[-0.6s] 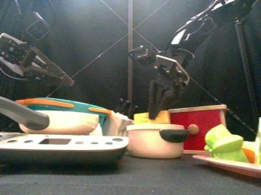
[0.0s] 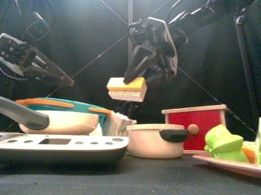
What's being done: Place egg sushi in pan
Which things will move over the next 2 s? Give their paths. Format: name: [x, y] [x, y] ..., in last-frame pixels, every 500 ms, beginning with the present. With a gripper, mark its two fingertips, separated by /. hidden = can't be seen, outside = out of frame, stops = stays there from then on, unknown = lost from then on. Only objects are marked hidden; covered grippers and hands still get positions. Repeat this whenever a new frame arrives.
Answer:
egg sushi: [127, 89] [106, 76] [77, 81] [64, 99] [62, 100]
robot's left gripper: [69, 74]/[57, 66] [70, 72]/[58, 63] [67, 70]/[60, 59] stops
robot's right gripper: [129, 73]/[136, 86] [112, 58]/[120, 77] [87, 60]/[97, 82] [73, 74]/[85, 96] [72, 77]/[85, 98]

